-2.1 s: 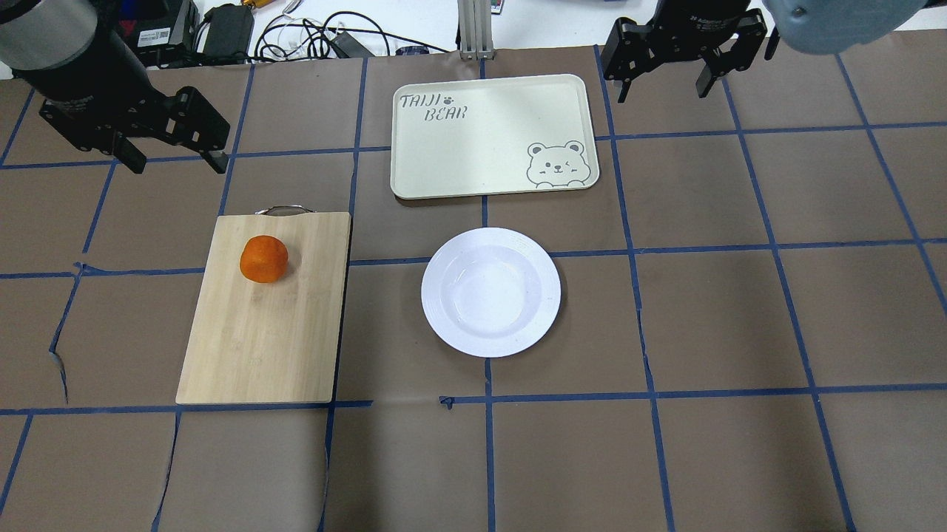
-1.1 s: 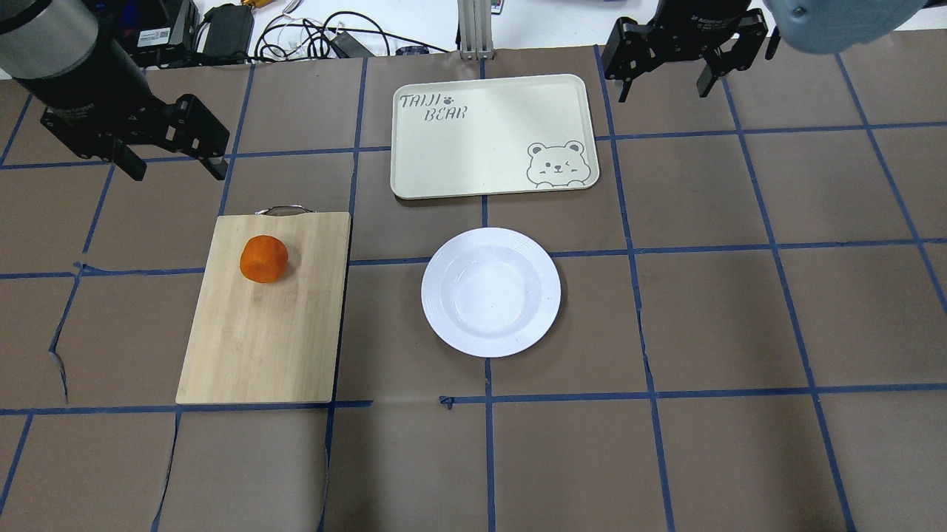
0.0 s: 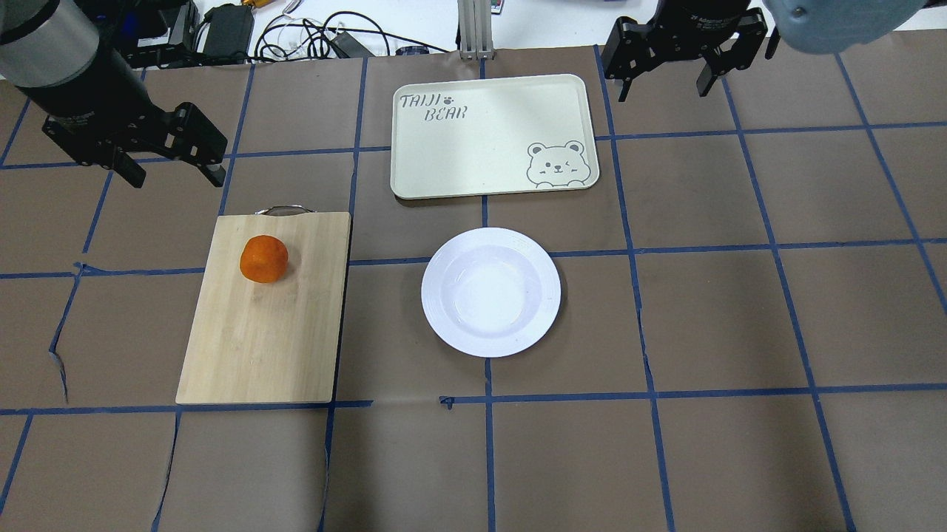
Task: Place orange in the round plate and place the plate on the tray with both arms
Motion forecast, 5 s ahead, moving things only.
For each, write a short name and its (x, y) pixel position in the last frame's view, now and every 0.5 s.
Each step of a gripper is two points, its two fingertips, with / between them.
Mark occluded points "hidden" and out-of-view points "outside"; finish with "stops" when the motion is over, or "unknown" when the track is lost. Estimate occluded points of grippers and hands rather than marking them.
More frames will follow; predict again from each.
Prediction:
orange: (263, 259) (263, 259) (263, 259) (263, 259) (263, 259) (263, 259) (274, 242) (287, 222) (320, 207) (391, 214) (459, 252)
robot's left gripper: (145, 181)/(218, 179) (155, 194)/(226, 192) (184, 209)/(249, 207) (197, 229)/(256, 225) (221, 251)/(274, 246) (239, 269)/(289, 263) (250, 262)/(291, 258) (252, 246)/(290, 242) (313, 210)/(352, 197) (408, 232)/(446, 215) (444, 267)/(483, 249)

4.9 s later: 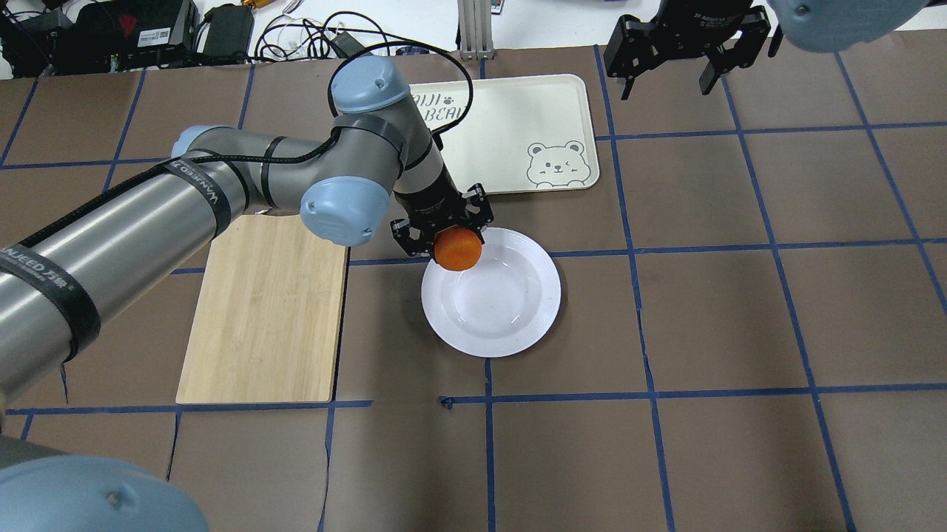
orange: (457, 247) (474, 273) (500, 265) (494, 265) (497, 265) (497, 265) (497, 265) (497, 265) (490, 263) (487, 246) (470, 214)
white round plate: (490, 293) (490, 293) (490, 293) (490, 293) (490, 293) (490, 293) (490, 293) (490, 293) (481, 290) (481, 272) (479, 230)
robot's left gripper: (442, 263)/(481, 245) (443, 274)/(494, 253) (364, 246)/(417, 234) (216, 214)/(273, 204) (177, 207)/(238, 198) (189, 199)/(249, 185) (187, 186)/(247, 168) (180, 178)/(241, 160) (165, 161)/(228, 144) (155, 157)/(221, 143) (151, 161)/(217, 147)
robot's right gripper: (626, 93)/(700, 88) (626, 93)/(701, 88) (610, 90)/(681, 90) (581, 135)/(641, 140) (550, 221)/(602, 233) (531, 278)/(577, 294) (523, 292)/(569, 309) (517, 288)/(558, 302) (518, 296)/(541, 304) (522, 279)/(526, 280) (523, 251)/(526, 252)

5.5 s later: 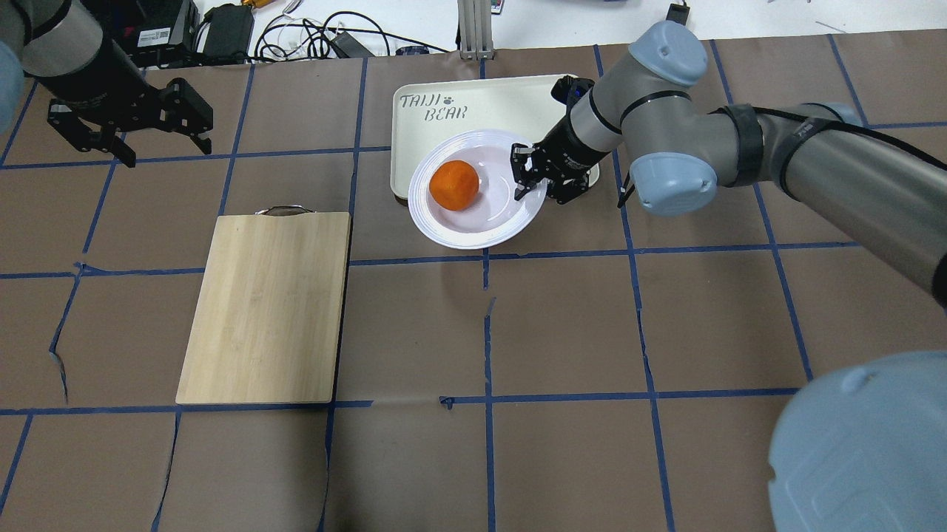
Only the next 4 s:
orange: (454, 185) (449, 129) (449, 117) (463, 123) (481, 129) (497, 134) stops
white round plate: (476, 189) (471, 134) (471, 120) (478, 127) stops
robot's left gripper: (136, 161)/(206, 149) (134, 165)/(205, 155) (130, 168)/(201, 157) (141, 165)/(211, 156) (163, 160)/(234, 157) (168, 158)/(239, 155) (161, 165)/(235, 162) (160, 172)/(234, 170) (158, 172)/(233, 170)
robot's right gripper: (519, 193)/(522, 195) (509, 130)/(512, 132) (509, 128)/(512, 129) (526, 121)/(548, 131) (555, 83)/(609, 95) (615, 102)/(688, 99) (634, 122)/(713, 116) stops

